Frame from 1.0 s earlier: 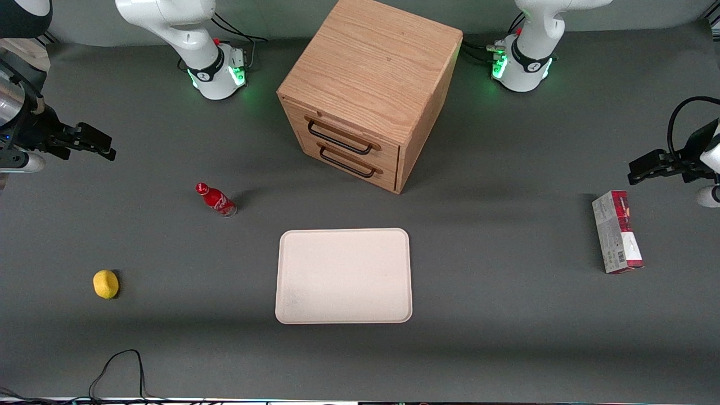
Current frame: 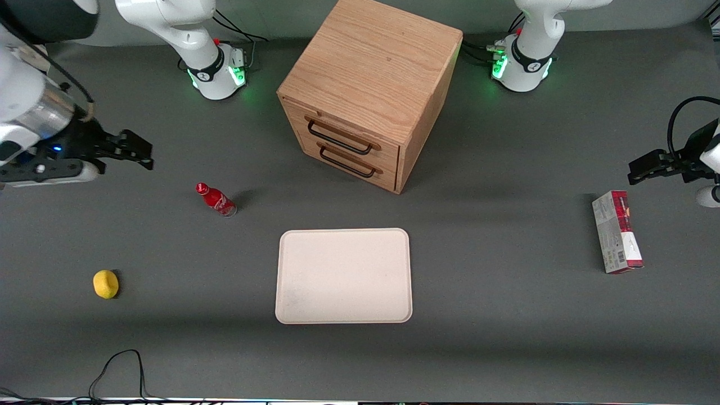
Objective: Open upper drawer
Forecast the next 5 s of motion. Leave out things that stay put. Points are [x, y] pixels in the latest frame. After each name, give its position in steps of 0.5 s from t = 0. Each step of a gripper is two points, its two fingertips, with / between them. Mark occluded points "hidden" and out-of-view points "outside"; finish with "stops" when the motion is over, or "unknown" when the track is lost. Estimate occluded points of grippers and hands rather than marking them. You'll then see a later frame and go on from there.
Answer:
upper wooden drawer: [363, 96] [363, 96] [363, 96] [363, 96] [363, 96] [363, 96] [363, 96] [363, 96] [356, 108] [341, 138] [332, 157]
gripper: [106, 170]/[150, 166] [189, 173]/[231, 159] [279, 147]/[309, 119] [304, 151]/[325, 117] [316, 161]/[333, 129] [318, 163]/[335, 131] [321, 167]/[337, 136] [319, 172]/[335, 141] [311, 185]/[327, 154] [283, 219]/[300, 186] [274, 237]/[292, 204]

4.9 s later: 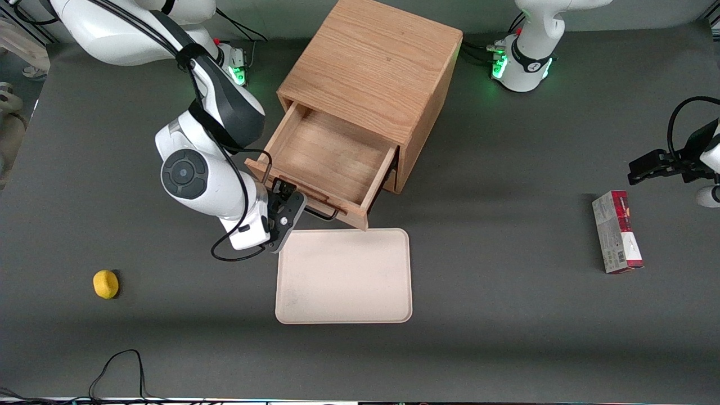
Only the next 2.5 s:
upper wooden drawer: [333, 154] [324, 170] [319, 177] stops
gripper: [276, 235]/[294, 202] [259, 251]/[278, 218] [237, 267]/[260, 233] [161, 269]/[195, 237] [97, 196]/[137, 185] [95, 161]/[135, 158]

